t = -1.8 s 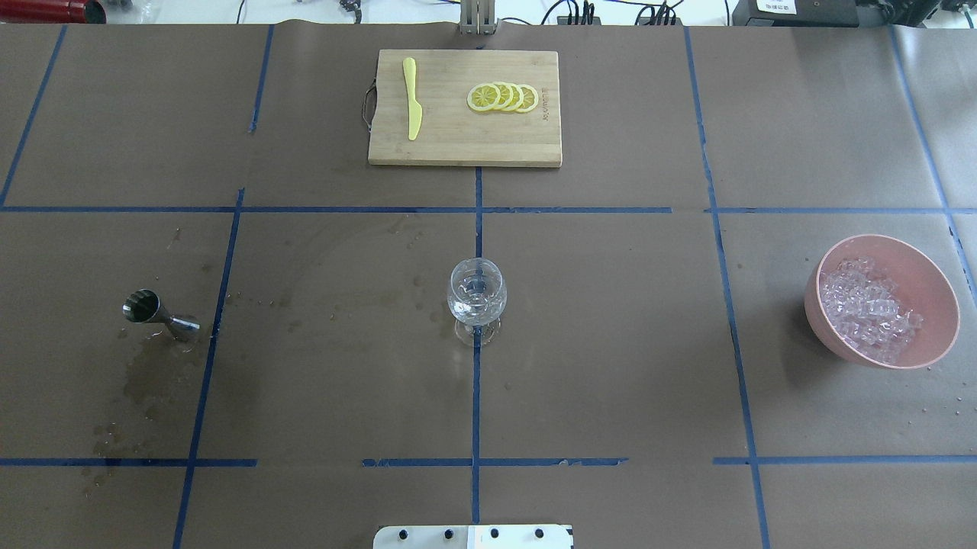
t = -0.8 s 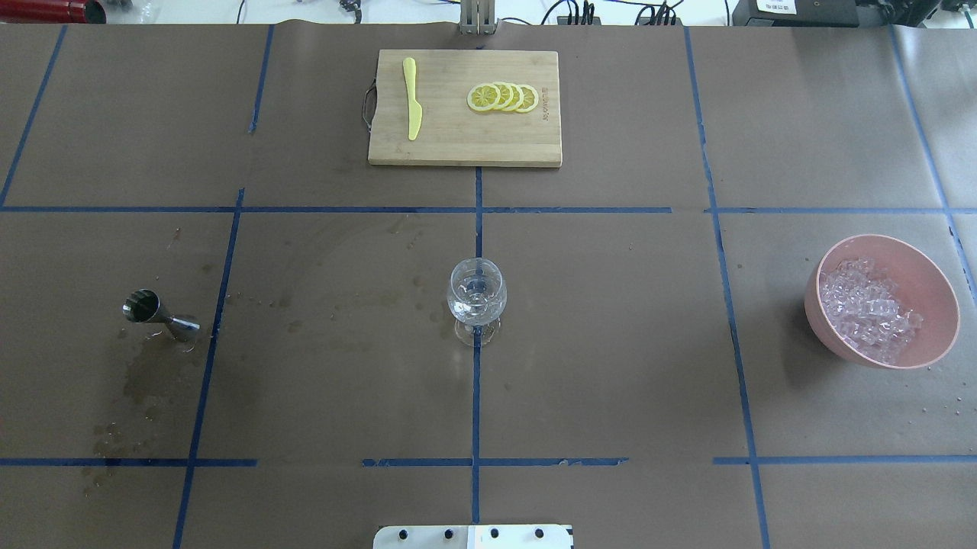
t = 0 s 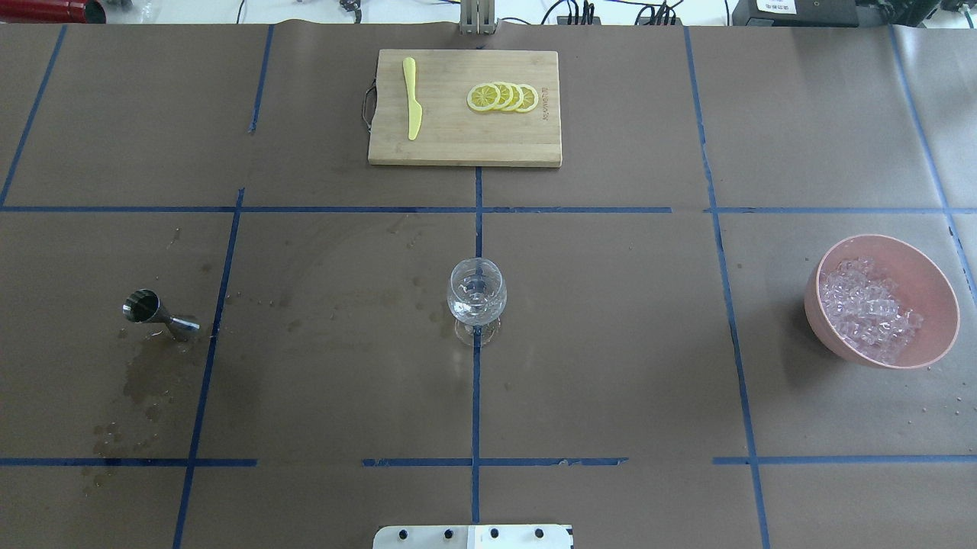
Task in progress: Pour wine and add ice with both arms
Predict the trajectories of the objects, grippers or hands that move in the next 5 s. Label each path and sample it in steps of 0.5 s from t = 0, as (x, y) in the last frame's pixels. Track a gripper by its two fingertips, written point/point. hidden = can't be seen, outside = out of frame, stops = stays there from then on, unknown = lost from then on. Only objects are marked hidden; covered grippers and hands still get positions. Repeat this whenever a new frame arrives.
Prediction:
robot's left gripper: outside outside outside outside/(11, 276) (19, 278)/(67, 296) (65, 322)/(113, 338) (88, 343)/(137, 360) (107, 350)/(158, 368) (127, 347)/(179, 361) (133, 340)/(186, 354) (123, 323)/(179, 336)

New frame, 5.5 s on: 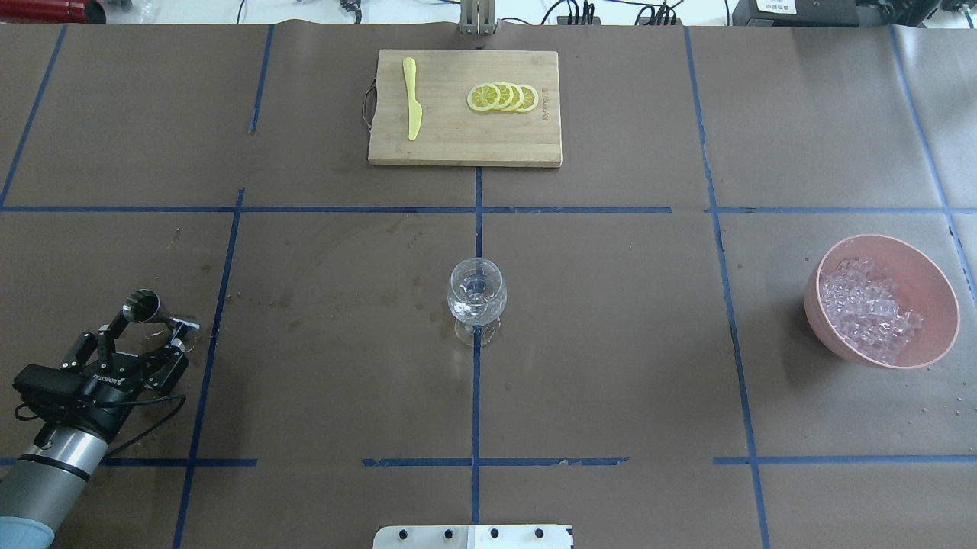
steel jigger: (159, 314) (159, 314) (159, 314) (175, 304) (196, 290) (218, 277) (278, 255) (341, 236) (372, 233) (389, 241) (413, 244)
robot's left gripper: (130, 315)/(184, 327) (138, 311)/(183, 321) (143, 309)/(187, 319) (158, 309)/(188, 316) (180, 305)/(192, 308) (215, 275)/(228, 279) (287, 250)/(301, 256) (356, 233)/(370, 241) (378, 232)/(393, 241) (394, 241)/(409, 250) (407, 241)/(419, 252)

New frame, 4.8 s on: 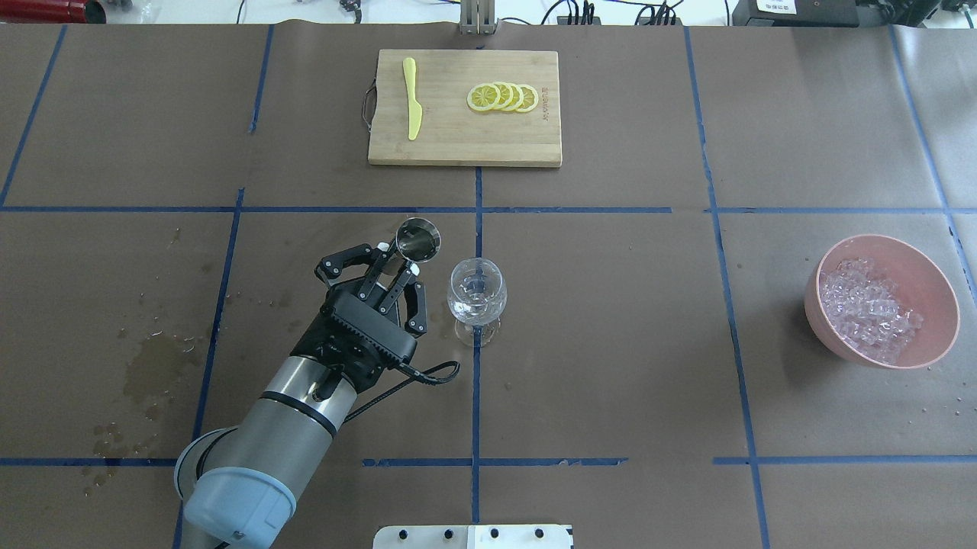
steel jigger: (409, 244) (421, 248) (431, 249) (432, 249) (431, 249) (429, 249) (436, 256) (438, 241) (379, 236) (287, 239) (206, 251)
robot's left gripper: (405, 241)/(418, 251) (410, 240)/(421, 252) (422, 239)/(430, 251) (429, 234)/(434, 246) (429, 231)/(431, 243) (431, 234)/(430, 246) (440, 246)/(437, 258) (443, 231)/(440, 243) (412, 217)/(415, 231) (290, 227)/(302, 239) (188, 244)/(202, 253)

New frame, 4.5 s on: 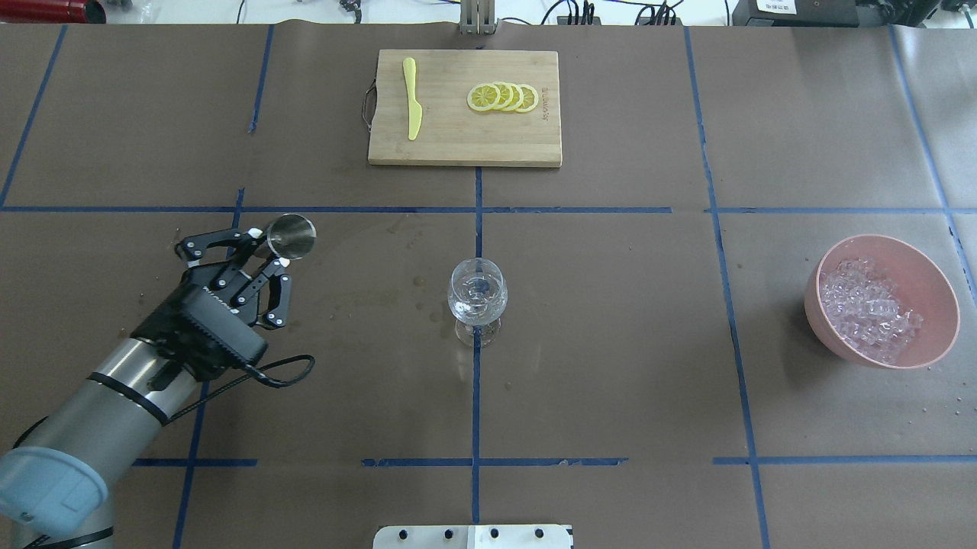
steel jigger: (281, 239) (201, 252) (122, 264) (103, 273) (106, 281) (110, 289) (115, 295) (120, 301) (125, 307) (125, 312) (124, 320)
robot's left gripper: (282, 227)/(294, 239) (182, 246)/(196, 254) (125, 265)/(138, 269) (120, 280)/(132, 283) (125, 296)/(136, 298) (125, 289)/(136, 291) (128, 291)/(139, 294) (136, 299)/(148, 302) (139, 305)/(151, 308) (140, 307)/(151, 311) (133, 307)/(157, 313)

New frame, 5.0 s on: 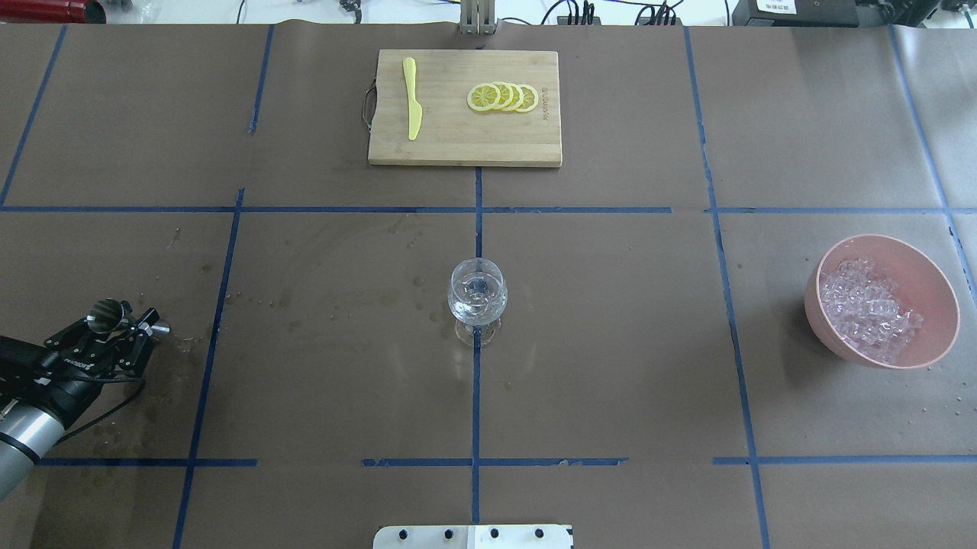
robot's left gripper: (135, 307)/(155, 313) (130, 309)/(161, 318) (104, 321)/(151, 344) (80, 358)/(122, 389) outside/(47, 367) outside/(8, 306) outside/(20, 286) outside/(16, 286) outside/(16, 283) outside/(17, 277) outside/(15, 274)
robot's right gripper: outside outside outside outside (957, 177)/outside (891, 205)/(926, 212) (848, 206)/(888, 216) (837, 250)/(885, 260) (846, 307)/(902, 315) (857, 328)/(913, 334) (861, 328)/(895, 331)

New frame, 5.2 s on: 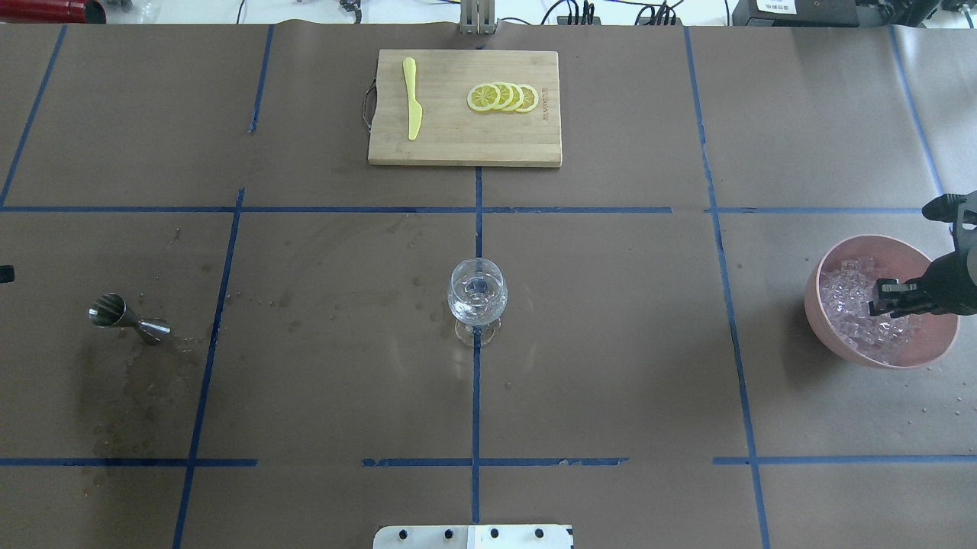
clear ice cube: (881, 314) (848, 270) (814, 225) (629, 212) (496, 248) (479, 272) (478, 287) stops
robot's left gripper: outside/(14, 273) outside/(12, 269) outside/(12, 267) outside/(12, 267) outside/(12, 268) outside/(12, 267) outside/(11, 267) outside/(9, 270) outside/(12, 283) outside outside
robot's right gripper: (868, 324)/(887, 326) (866, 310)/(882, 312) (800, 236)/(816, 239) (595, 214)/(613, 222) (486, 249)/(504, 258) (469, 270)/(488, 278) (455, 267)/(499, 286) (539, 235)/(590, 257) (782, 183)/(850, 192) outside outside

